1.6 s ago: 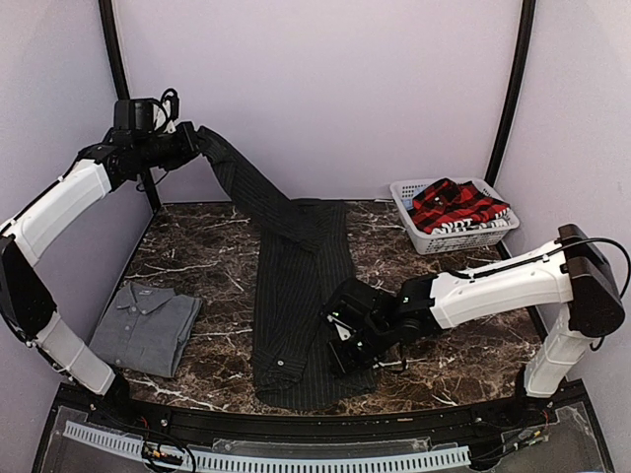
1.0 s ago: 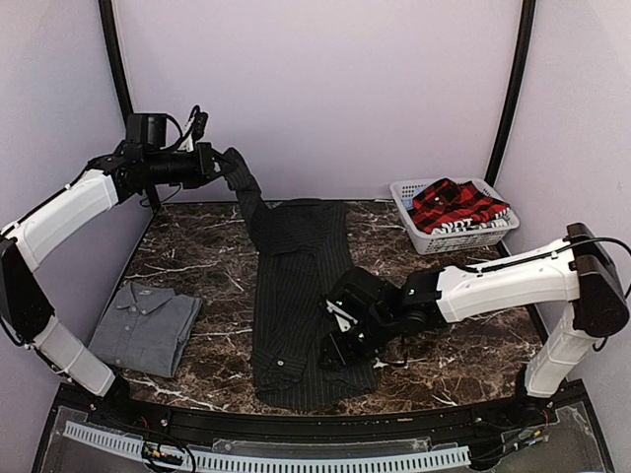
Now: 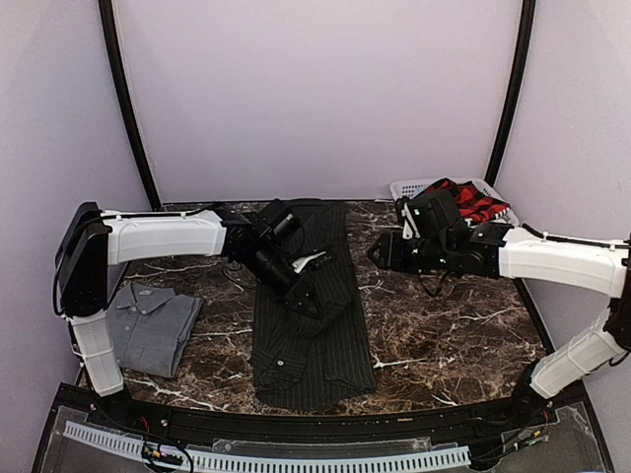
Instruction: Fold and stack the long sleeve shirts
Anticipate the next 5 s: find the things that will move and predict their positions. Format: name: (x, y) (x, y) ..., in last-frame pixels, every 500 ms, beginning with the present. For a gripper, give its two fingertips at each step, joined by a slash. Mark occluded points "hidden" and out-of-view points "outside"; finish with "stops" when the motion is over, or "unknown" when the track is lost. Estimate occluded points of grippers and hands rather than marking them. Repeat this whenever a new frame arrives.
robot's left gripper: (320, 317)/(321, 317) (328, 325)/(329, 326) (335, 335)/(339, 336) (327, 327)/(341, 330) (292, 319)/(300, 316) (295, 272)/(301, 269) (298, 248)/(303, 244) (295, 251)/(301, 247) (295, 249)/(301, 246) (296, 245)/(302, 242) (302, 220)/(308, 217)
robot's right gripper: (369, 253)/(387, 257) (371, 262)/(389, 266) (374, 266)/(392, 269) (358, 290)/(372, 291) (345, 354)/(349, 353) (334, 331)/(337, 331) (321, 261)/(323, 262) (336, 264)/(337, 266) (325, 212)/(326, 213) (334, 217)/(335, 218) (333, 220)/(335, 221)

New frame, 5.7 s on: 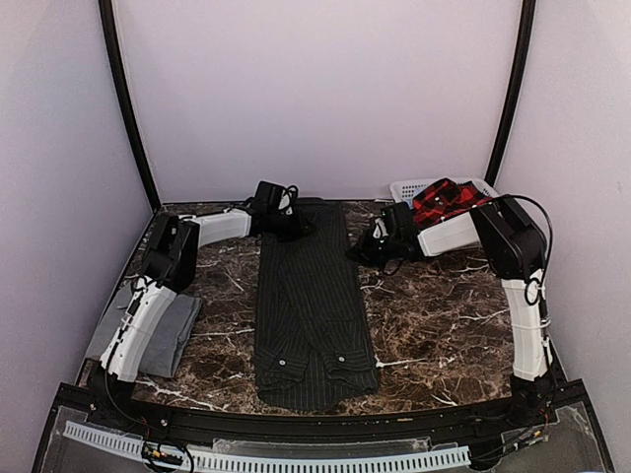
dark pinstriped shirt: (312, 311) (311, 311) (311, 310) (311, 308) (312, 308) (315, 303) (318, 299) stops
robot's left gripper: (311, 233)/(316, 230) (314, 226)/(321, 222) (291, 198)/(305, 191) (266, 269)/(280, 262) (264, 287)/(278, 281) (272, 282)/(285, 276) (266, 283)/(280, 277) (259, 340)/(270, 337) (257, 369)/(268, 367) (244, 347)/(259, 343) (250, 342)/(263, 336)
robot's right gripper: (346, 255)/(347, 256) (347, 250)/(349, 251) (343, 232)/(353, 238) (324, 246)/(342, 251) (319, 274)/(335, 278) (330, 271)/(345, 277) (348, 267)/(365, 271) (369, 322)/(385, 324) (372, 346)/(388, 347) (371, 349)/(386, 352) (369, 349)/(383, 352)

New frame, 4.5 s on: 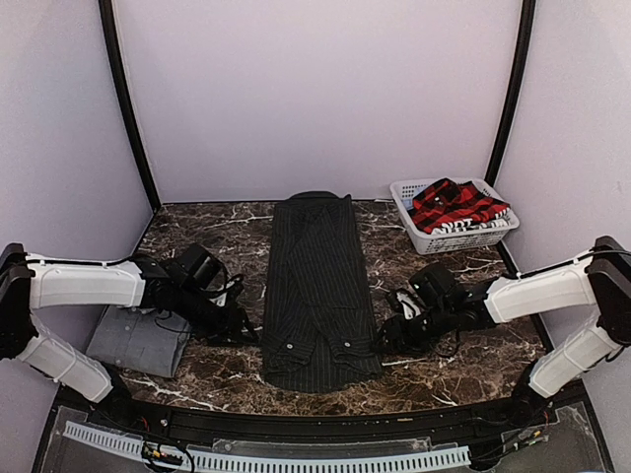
dark pinstriped shirt: (318, 299) (318, 299) (318, 299) (318, 298) (314, 297) (311, 287) (311, 267) (311, 259) (312, 254) stops
robot's left gripper: (242, 344)/(257, 340) (250, 342)/(263, 336) (263, 354)/(273, 350) (267, 357)/(272, 355) (263, 359)/(263, 359) (264, 327)/(264, 326) (266, 285)/(266, 284) (272, 272)/(272, 272) (267, 273)/(268, 272) (256, 268)/(264, 249) (260, 261)/(266, 253)
robot's right gripper: (371, 349)/(386, 352) (369, 349)/(383, 352) (368, 348)/(378, 352) (370, 353)/(374, 354) (367, 352)/(367, 352) (352, 310)/(352, 310) (345, 274)/(345, 274) (345, 267)/(345, 267) (349, 254)/(349, 254) (348, 238)/(362, 248) (331, 241)/(341, 244)

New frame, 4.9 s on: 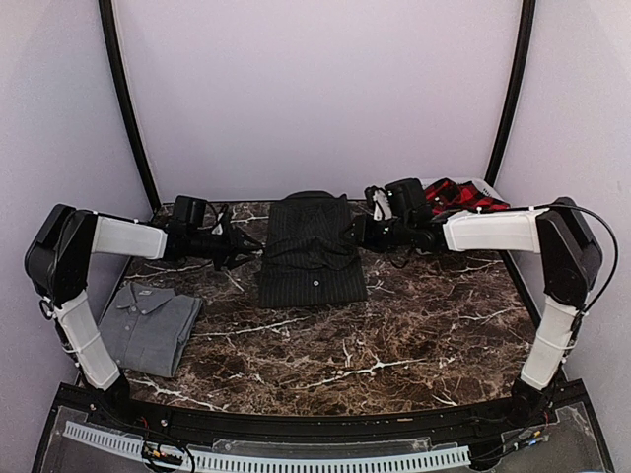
robot's left gripper: (256, 257)/(262, 248) (282, 270)/(285, 267) (281, 236)/(286, 233) (259, 250)/(270, 244) (254, 261)/(265, 254) (264, 260)/(271, 254) (269, 250)/(272, 247) (265, 238)/(268, 236) (253, 254)/(260, 249) (256, 259)/(261, 255) (270, 260)/(274, 257)
robot's right gripper: (339, 236)/(351, 240) (303, 273)/(306, 273) (303, 247)/(307, 247) (316, 241)/(331, 241) (327, 234)/(345, 234) (293, 262)/(310, 259) (274, 295)/(289, 290) stops

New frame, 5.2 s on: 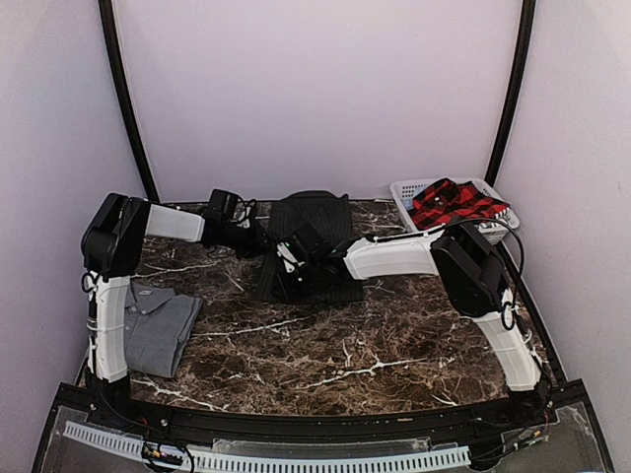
robot's left gripper: (273, 249)/(277, 245) (267, 236)/(272, 232) (258, 230)/(266, 223) (286, 233)/(291, 229) (284, 243)/(288, 240) (277, 228)/(285, 224) (270, 247)/(278, 242) (264, 297)/(270, 292) (255, 304)/(261, 300) (256, 310)/(263, 306) (261, 312)/(268, 308)
robot's right gripper: (273, 296)/(286, 291) (272, 296)/(286, 291) (289, 273)/(305, 271) (323, 240)/(334, 241) (336, 238)/(346, 242) (339, 233)/(350, 236) (337, 240)/(349, 243) (338, 286)/(349, 289) (353, 294)/(365, 297) (368, 295)/(379, 297) (373, 302)/(382, 303)

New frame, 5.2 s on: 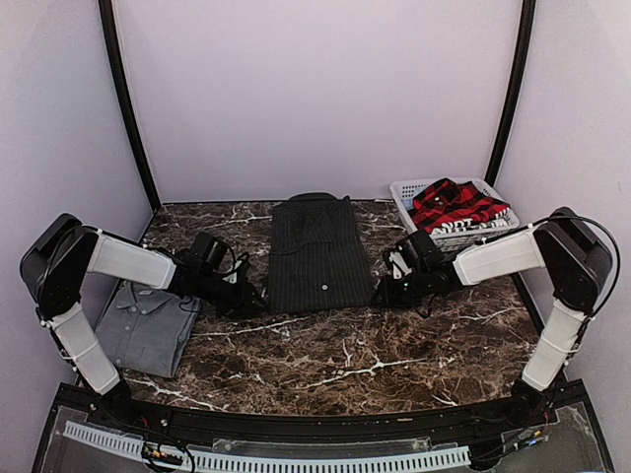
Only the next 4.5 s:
dark pinstriped shirt: (317, 256) (317, 256) (317, 256) (317, 268) (319, 280) (325, 281) (330, 272) (315, 306) (315, 305) (319, 291)
robot's left gripper: (261, 314)/(269, 309) (268, 315)/(276, 311) (272, 313)/(274, 312) (266, 320)/(266, 320) (252, 335)/(252, 335) (263, 266)/(263, 266) (287, 256)/(288, 256) (266, 284)/(267, 284) (268, 270)/(268, 270) (275, 253)/(277, 251)
robot's right gripper: (372, 302)/(380, 303) (370, 302)/(377, 303) (369, 304)/(369, 304) (372, 314)/(372, 314) (378, 330)/(378, 330) (373, 250)/(373, 250) (367, 253)/(367, 253) (356, 290)/(356, 290) (364, 270)/(364, 270) (364, 255)/(366, 256)

